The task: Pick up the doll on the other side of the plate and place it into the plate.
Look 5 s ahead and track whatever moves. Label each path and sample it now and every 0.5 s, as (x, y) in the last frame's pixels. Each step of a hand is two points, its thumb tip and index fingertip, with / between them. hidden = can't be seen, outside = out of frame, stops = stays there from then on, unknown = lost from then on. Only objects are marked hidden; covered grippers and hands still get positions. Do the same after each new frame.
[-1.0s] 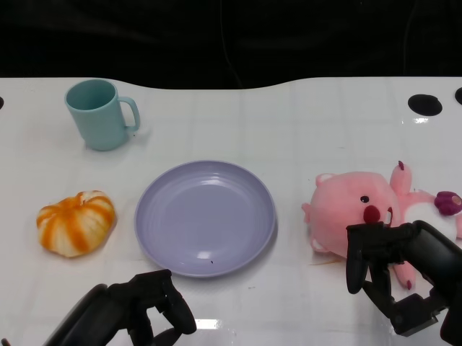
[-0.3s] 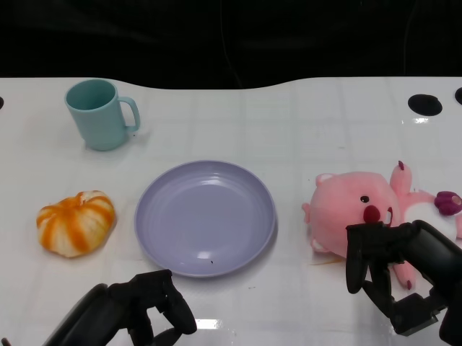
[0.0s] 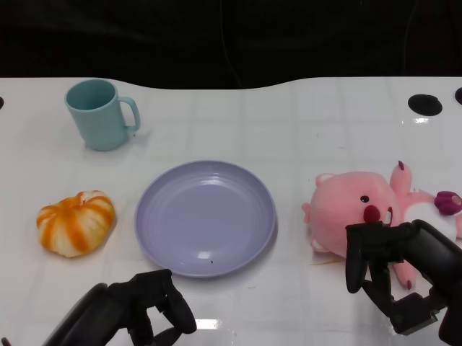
pink plush doll: (383, 218) (383, 218) (383, 218) (383, 218) (383, 218) (378, 211) (367, 211) (364, 217) (348, 192) (297, 180) (250, 189)
left robot hand: (177, 332)/(192, 329) (177, 331)/(192, 329) (176, 331)/(191, 329) (181, 332)/(196, 330) (186, 333)/(201, 331) (191, 334)/(206, 333) (193, 334)/(209, 334) (193, 334)/(209, 334) (193, 334)/(208, 334) (194, 334)/(209, 334) (197, 337)/(212, 337)
right robot hand: (365, 284)/(353, 290) (355, 270)/(334, 266) (362, 256)/(341, 173) (371, 251)/(348, 171) (380, 247)/(355, 169) (370, 231)/(349, 165) (352, 226)/(337, 168) (352, 232)/(330, 180) (341, 214)/(321, 154) (293, 202)/(271, 139) (250, 209)/(219, 148)

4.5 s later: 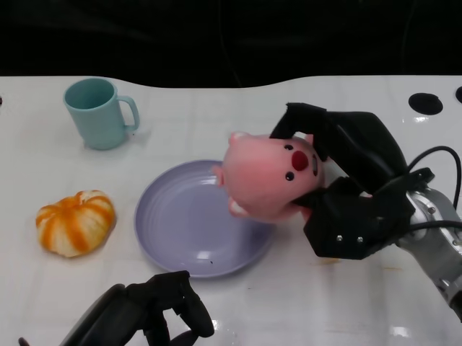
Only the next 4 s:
pink plush doll: (297, 180) (250, 189) (202, 197) (204, 190) stops
right robot hand: (293, 202)/(271, 139) (250, 209)/(219, 148) (208, 216)/(167, 157) (206, 208)/(168, 140) (228, 216)/(184, 135) (277, 243)/(248, 204) (339, 259)/(318, 257) (370, 277)/(354, 288) (374, 283)/(362, 292)

